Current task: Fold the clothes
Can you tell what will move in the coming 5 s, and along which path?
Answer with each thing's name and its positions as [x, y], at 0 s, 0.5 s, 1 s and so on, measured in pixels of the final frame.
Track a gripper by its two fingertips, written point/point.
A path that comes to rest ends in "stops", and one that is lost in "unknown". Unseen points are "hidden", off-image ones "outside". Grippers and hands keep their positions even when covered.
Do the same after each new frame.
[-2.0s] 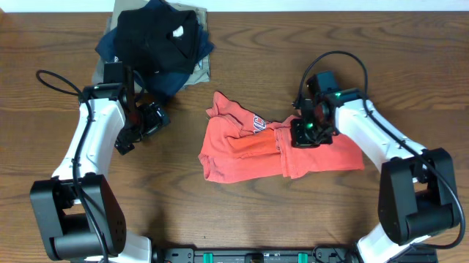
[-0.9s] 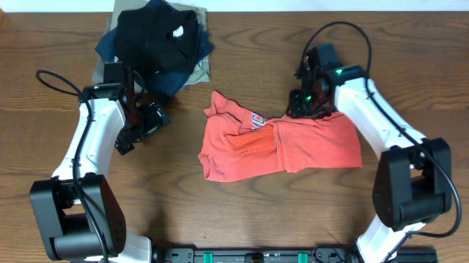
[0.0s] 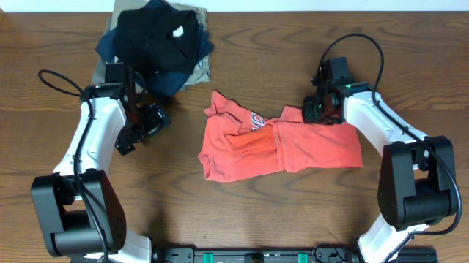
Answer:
robot's left gripper: [138, 142]/[166, 124] [138, 142]/[166, 124] [138, 141]/[166, 123] [138, 141]/[166, 122] [138, 141]/[166, 123] [141, 149]/[168, 132] [141, 148]/[168, 130] [141, 148]/[168, 130] [164, 141]/[190, 129] [192, 148]/[216, 140] [213, 145]/[236, 138]
robot's right gripper: [303, 114]/[312, 115] [306, 103]/[322, 105] [315, 125]/[326, 126] [310, 116]/[320, 118] [311, 111]/[323, 113] [320, 118]/[320, 118] [317, 108]/[317, 108] [316, 90]/[343, 98] [382, 71]/[417, 88] [383, 77]/[418, 95] [383, 77]/[418, 95]

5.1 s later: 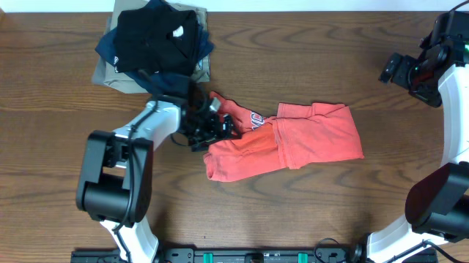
red T-shirt: [275, 138] [254, 143] [232, 147] [223, 149] [244, 149] [255, 149] [257, 150] [264, 152] [280, 155] [294, 158] [297, 163]
robot's left gripper: [220, 144]/[243, 138] [233, 151]/[234, 151] [176, 162]/[177, 161] [175, 134]/[175, 134] [232, 134]/[233, 134] [257, 147]/[258, 147] [254, 151]/[255, 151] [251, 143]/[252, 143] [278, 146]/[279, 146] [296, 172]/[309, 176] [296, 162]/[316, 169]

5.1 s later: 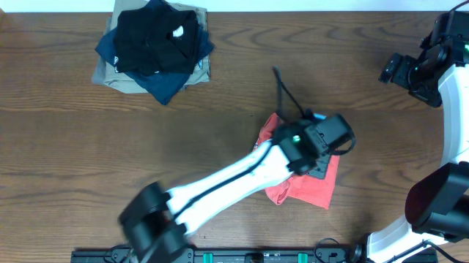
robot's left gripper: [300, 155]/[322, 163] [282, 139]/[308, 144] [292, 150]/[317, 153] [307, 149]/[309, 149] [314, 147]/[314, 147] [332, 149]/[332, 150] [339, 166]/[356, 171] [311, 145]/[334, 152] [282, 140]/[303, 146] [287, 140]/[303, 147] [298, 146]/[299, 147]

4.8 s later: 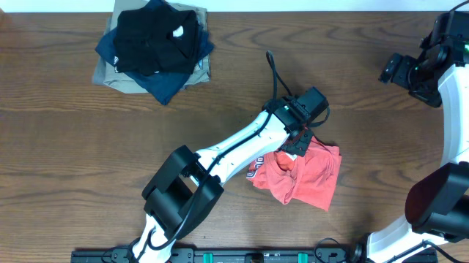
red T-shirt: [298, 170] [301, 172] [308, 174] [316, 176] [318, 177] [317, 176] [314, 173] [314, 173] [315, 175] [317, 182] [320, 188]
robot's left gripper: [294, 144]/[295, 145] [319, 155]/[320, 156] [345, 162]/[352, 166] [325, 169]/[339, 177] [283, 169]/[305, 178] [292, 184]/[312, 195] [296, 186]/[316, 198] [304, 189]/[308, 192] [307, 195]/[308, 195] [325, 201]/[326, 202] [345, 224]/[346, 225]

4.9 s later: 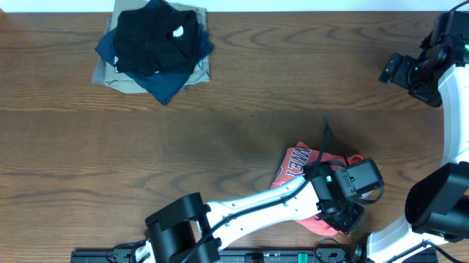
robot's left gripper: [345, 224]/[346, 225] [334, 214]/[352, 228] [307, 168]/[327, 176] [324, 185]/[341, 195] [331, 190]/[348, 201] [340, 194]/[346, 198] [335, 195]/[343, 200] [329, 204]/[344, 214] [333, 203]/[343, 210] [329, 200]/[340, 209] [332, 204]/[334, 206]

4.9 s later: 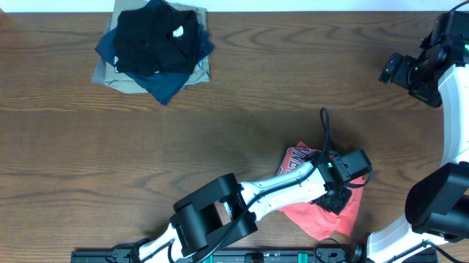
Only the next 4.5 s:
red T-shirt: [321, 190] [321, 190] [324, 189] [336, 197] [336, 197] [334, 197] [334, 197] [334, 197] [335, 196] [326, 185]
robot's left gripper: [331, 204]/[334, 206] [335, 203]/[336, 204] [352, 199]/[352, 200] [358, 208]/[369, 218] [333, 188]/[355, 205] [271, 155]/[303, 167] [291, 179]/[315, 195] [295, 183]/[317, 197] [299, 183]/[314, 192] [304, 180]/[305, 181]

